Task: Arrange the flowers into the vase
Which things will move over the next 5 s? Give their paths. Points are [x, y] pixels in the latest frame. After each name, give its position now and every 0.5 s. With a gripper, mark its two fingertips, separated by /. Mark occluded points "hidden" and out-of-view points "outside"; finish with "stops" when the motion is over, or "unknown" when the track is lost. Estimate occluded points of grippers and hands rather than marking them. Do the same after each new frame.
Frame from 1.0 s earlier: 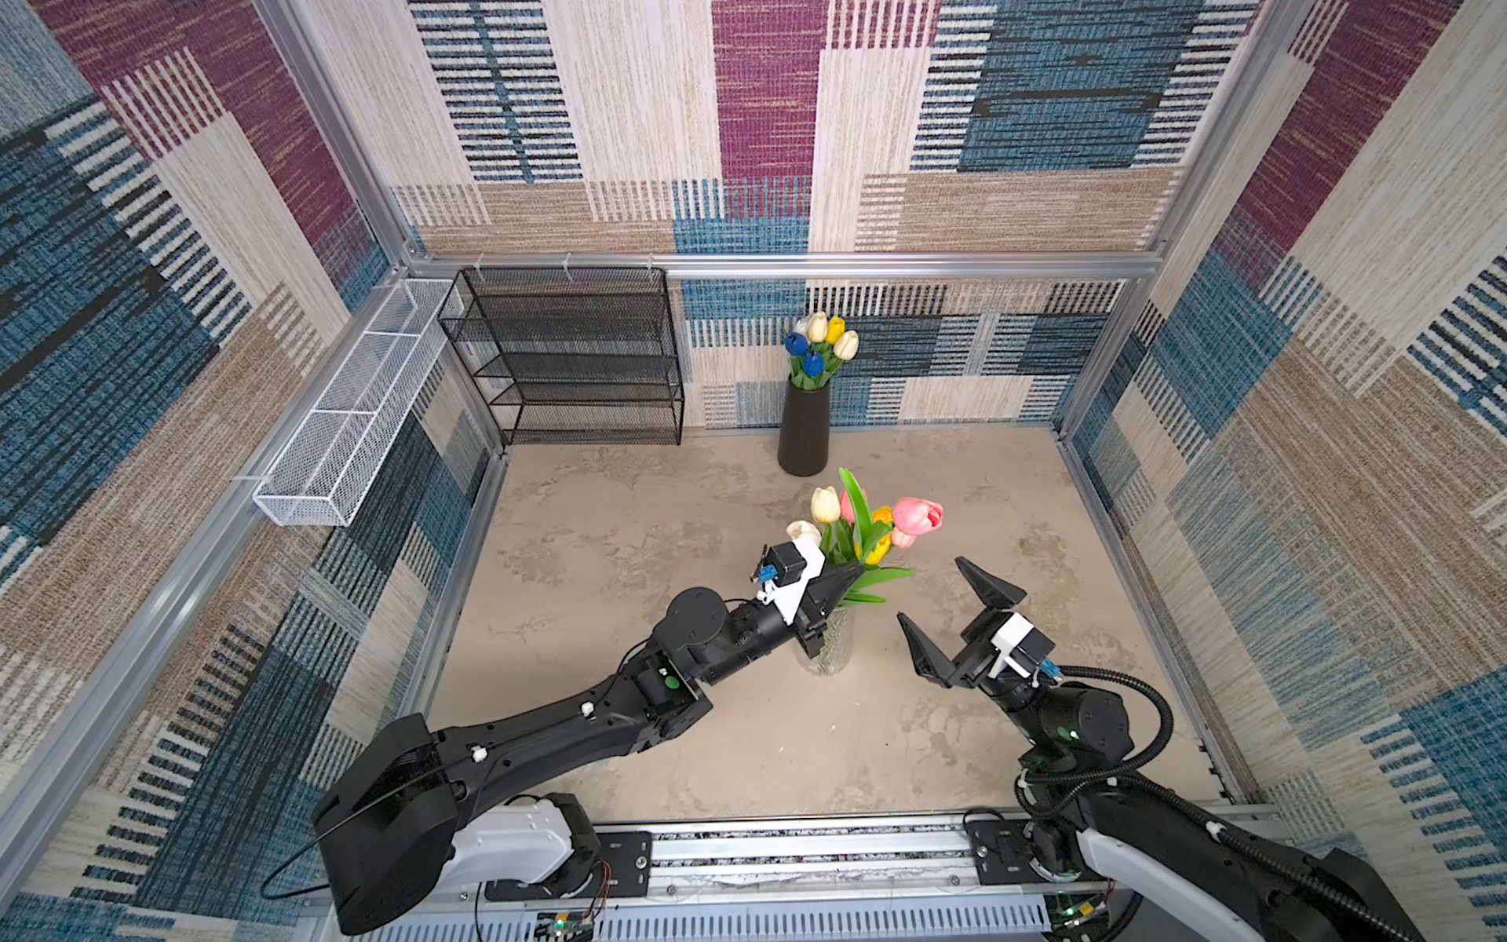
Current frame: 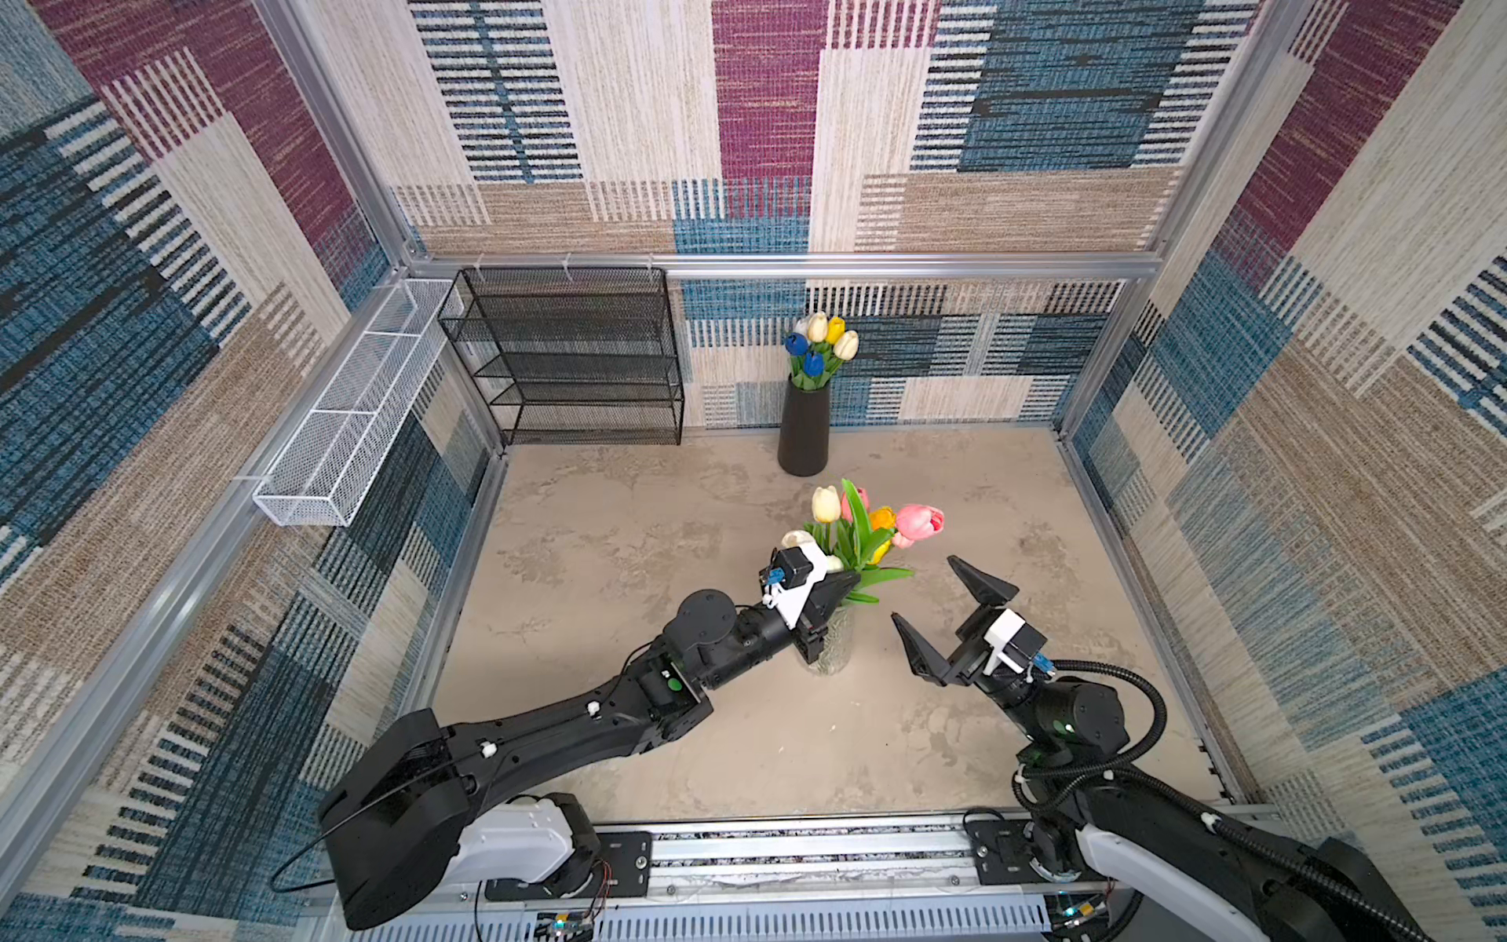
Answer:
pink tulip with green stem: [881, 549] [864, 589] [848, 598] [855, 603] [857, 605] [857, 603] [857, 600] [863, 573] [905, 459] [923, 396] [915, 392]
clear glass vase: [822, 633] [822, 633] [822, 633] [822, 633] [822, 633] [822, 633] [822, 630] [836, 603] [893, 497] [914, 440] [904, 436]
bunch of white, yellow and pink tulips: [845, 549] [845, 544] [848, 549] [848, 549] [848, 549] [848, 547] [848, 543] [862, 518] [921, 414] [944, 367] [933, 363]
robot's left gripper: [857, 574]/[858, 576] [839, 559]/[864, 590] [813, 559]/[841, 597] [788, 566]/[812, 596] [723, 578]/[777, 636] [712, 610]/[766, 655] [714, 602]/[769, 644] [713, 588]/[770, 627] [740, 557]/[796, 598] stops
robot's right gripper: [895, 614]/[949, 559] [892, 613]/[945, 558] [873, 618]/[920, 560] [855, 631]/[894, 573] [829, 629]/[860, 574] [809, 615]/[835, 563] [809, 610]/[827, 571] [811, 589]/[833, 552] [870, 465]/[902, 440] [903, 409]/[934, 393] [886, 402]/[913, 385]

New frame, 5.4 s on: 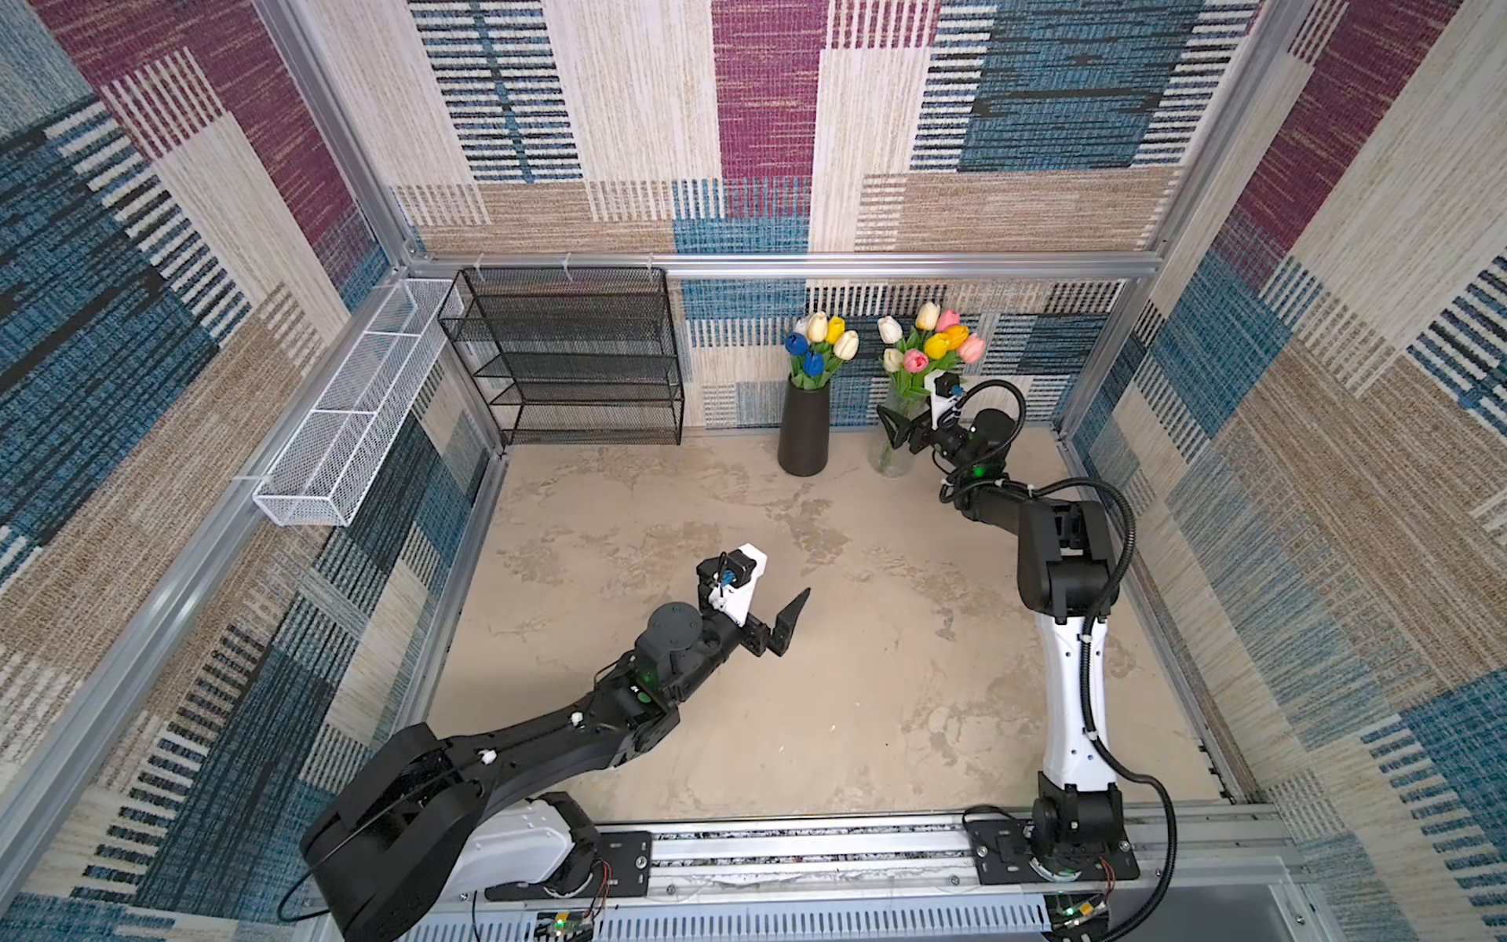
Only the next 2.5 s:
robot's left gripper: [753, 552]/[807, 590] [731, 544]/[788, 580] [583, 548]/[651, 543] [542, 592]/[604, 580] [568, 573]/[627, 570] [562, 565]/[620, 561]
robot's right gripper: [880, 405]/[917, 382] [895, 422]/[936, 400] [928, 461]/[987, 446] [971, 528]/[1037, 534] [967, 551]/[1029, 549] [967, 546]/[1027, 544]

